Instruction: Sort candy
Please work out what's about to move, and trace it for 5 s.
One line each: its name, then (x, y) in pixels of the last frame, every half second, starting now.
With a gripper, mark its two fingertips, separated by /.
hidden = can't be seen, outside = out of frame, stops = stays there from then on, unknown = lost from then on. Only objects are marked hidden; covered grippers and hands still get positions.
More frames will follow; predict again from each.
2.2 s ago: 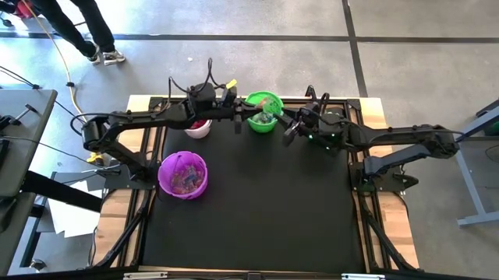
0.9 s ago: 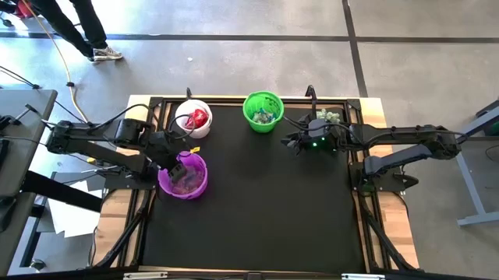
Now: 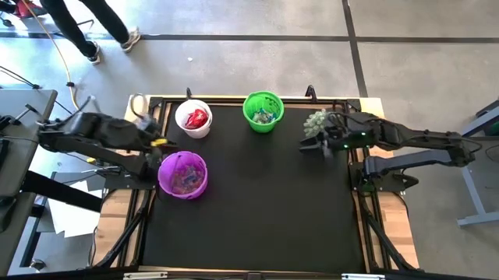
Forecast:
right gripper: (300, 142)/(299, 149) (302, 149)/(304, 155) (300, 155)/(302, 161) (301, 155)/(302, 160) (303, 151)/(302, 155) (303, 152)/(302, 156) (304, 152)/(303, 155) (310, 147)/(310, 150) (317, 142)/(316, 145) stops

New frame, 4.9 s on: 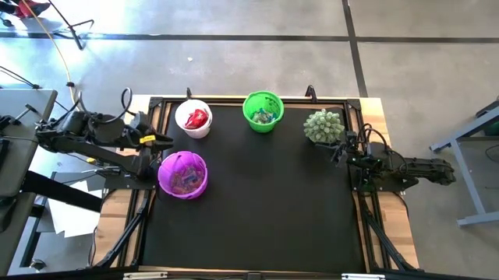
left gripper: (174, 140)/(173, 145) (191, 156)/(191, 163) (187, 167)/(186, 173) (195, 170)/(194, 175) stops

